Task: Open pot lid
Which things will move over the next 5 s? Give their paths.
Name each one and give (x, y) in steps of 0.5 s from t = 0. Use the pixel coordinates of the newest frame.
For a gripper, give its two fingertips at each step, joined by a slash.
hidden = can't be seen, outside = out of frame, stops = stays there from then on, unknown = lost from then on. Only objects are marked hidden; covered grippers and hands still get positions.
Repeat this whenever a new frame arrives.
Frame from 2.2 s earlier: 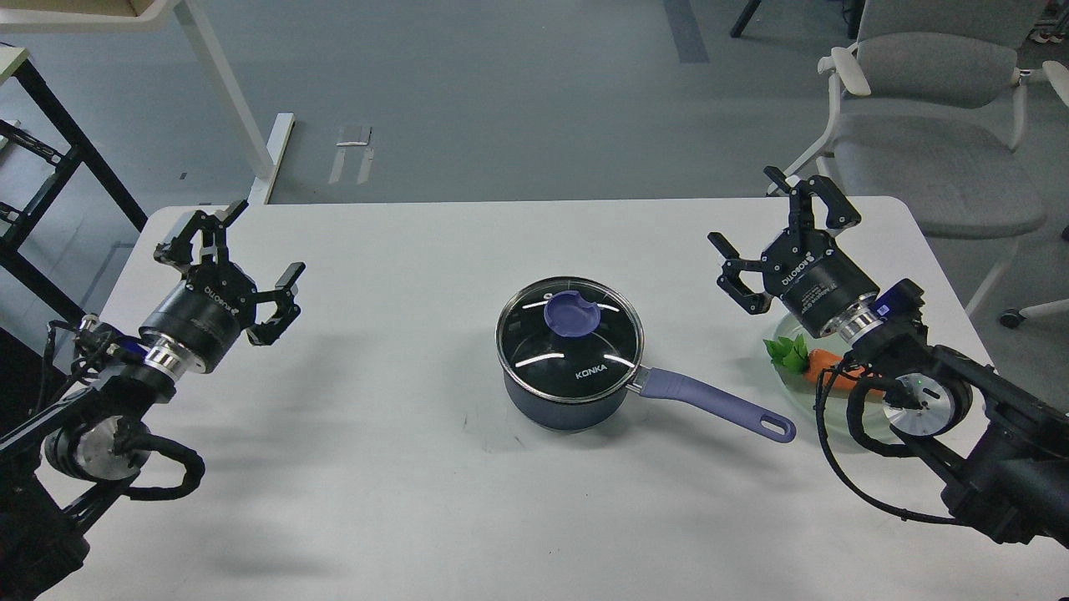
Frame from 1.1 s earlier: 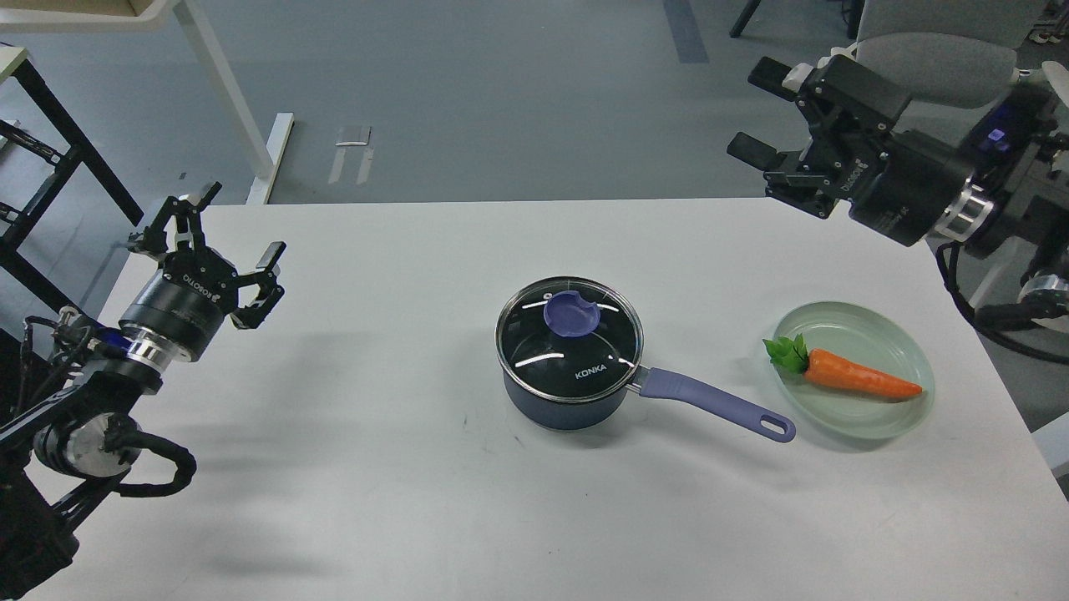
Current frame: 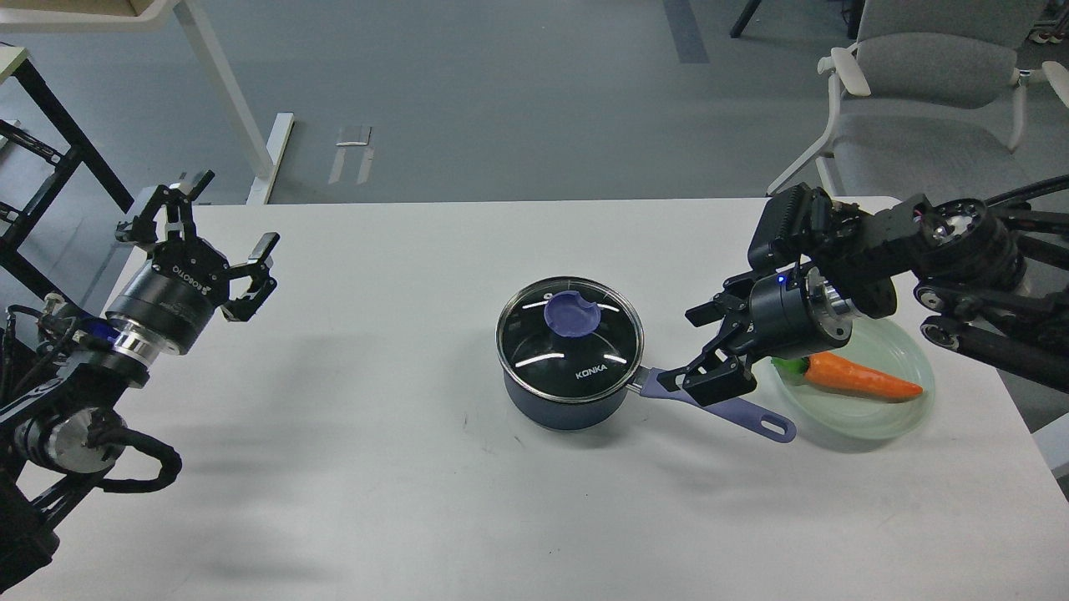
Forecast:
glass pot lid with blue knob: (570, 339) (570, 339) (568, 341) (567, 343) (565, 343) (565, 342) (566, 342) (566, 342) (567, 340) (565, 325) (496, 278)
robot's left gripper: (208, 174)/(269, 231) (210, 173)/(272, 229) (213, 172)/(274, 229) (224, 167)/(279, 227) (397, 136)/(376, 159) (565, 313)/(535, 249) (602, 342)/(580, 272) (579, 354)/(555, 289) (574, 349)/(554, 299) (575, 337)/(561, 303) (526, 285)/(510, 249)
robot's right gripper: (665, 385)/(692, 328) (689, 442)/(711, 387) (699, 436)/(711, 403) (701, 425)/(707, 408) stops

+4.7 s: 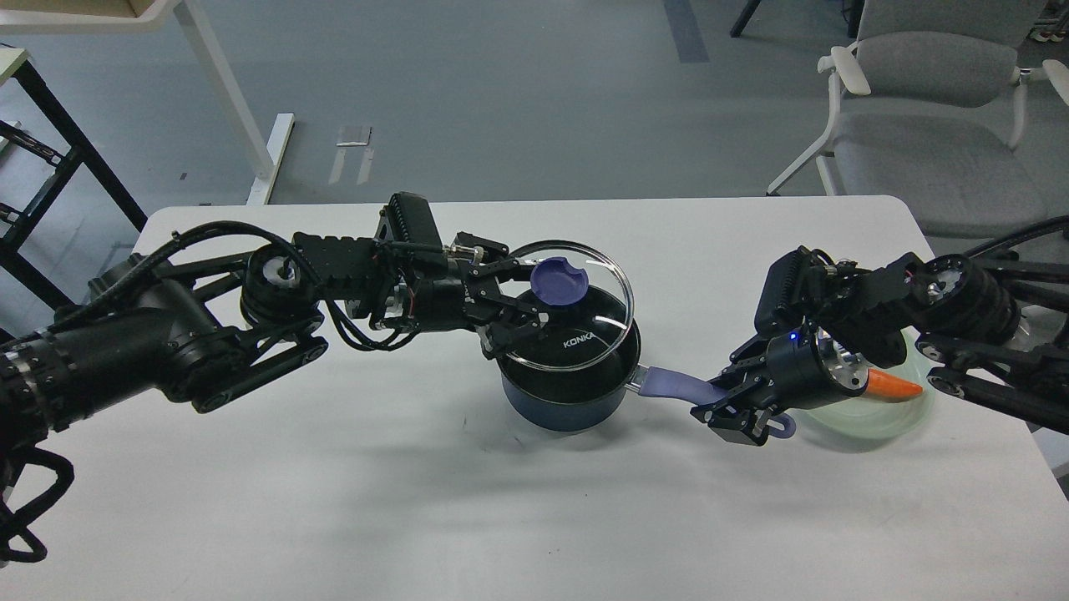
glass pot lid with blue knob: (560, 305) (435, 251) (345, 342) (313, 361) (303, 377) stops
robot's left gripper: (563, 315)/(549, 281) (439, 262)/(421, 226) (346, 350)/(326, 320) (305, 373)/(282, 342) (303, 388)/(276, 352) (304, 377)/(264, 328) (276, 172)/(260, 214) (235, 108)/(277, 176) (248, 129)/(292, 197) (257, 142)/(306, 206) (280, 175)/(329, 235)
robot's right gripper: (700, 422)/(707, 404) (698, 423)/(705, 405) (698, 422)/(704, 404) (698, 422)/(704, 403) (697, 422)/(703, 403) (697, 422)/(704, 403) (696, 424)/(705, 400) (703, 430)/(726, 373) (694, 232)/(731, 229) (733, 52)/(717, 121) (756, 115)/(710, 178)

